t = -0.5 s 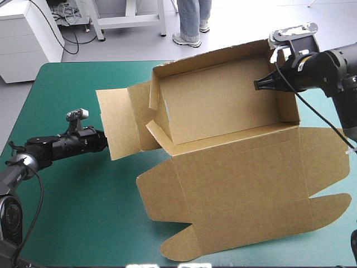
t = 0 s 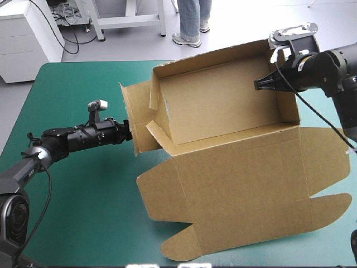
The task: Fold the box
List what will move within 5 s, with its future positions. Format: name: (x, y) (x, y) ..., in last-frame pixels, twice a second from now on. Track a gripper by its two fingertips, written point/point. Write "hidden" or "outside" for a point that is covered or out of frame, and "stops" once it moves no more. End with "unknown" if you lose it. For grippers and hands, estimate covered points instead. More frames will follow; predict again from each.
brown cardboard box: (231, 152) (228, 155) (226, 158) (223, 161) (206, 163) (185, 175) (180, 181) (182, 180) stops
left gripper: (148, 127)/(148, 130) (152, 122)/(152, 125) (155, 117)/(155, 120) (158, 112)/(158, 116) (146, 112)/(146, 115) (129, 121)/(131, 124) (132, 125)/(135, 127) (130, 128)/(140, 130) (122, 108)/(133, 114) (112, 73)/(117, 85) (80, 83)/(82, 102)
right gripper: (276, 84)/(280, 83) (270, 86)/(274, 85) (263, 88)/(267, 87) (257, 90)/(261, 89) (231, 97)/(235, 96) (218, 111)/(222, 110) (219, 123)/(223, 123) (213, 120)/(224, 117) (213, 109)/(228, 104) (218, 95)/(233, 90) (224, 89)/(239, 84)

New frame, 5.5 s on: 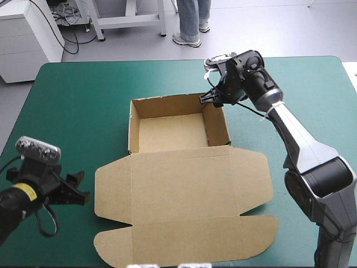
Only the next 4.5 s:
brown cardboard box: (183, 179) (196, 177) (211, 175) (276, 165) (316, 159) (319, 160) stops
left gripper: (83, 173)/(86, 193) (79, 189)/(82, 202) (74, 205)/(77, 210) (75, 204)/(77, 208) (75, 203)/(78, 208) stops
right gripper: (217, 107)/(232, 104) (226, 110)/(235, 108) (237, 113)/(240, 112) (313, 119)/(314, 120) (356, 124)/(356, 125) (356, 125)/(356, 127) outside (327, 109)/(348, 108) (315, 181)/(336, 179) (307, 207)/(329, 205)

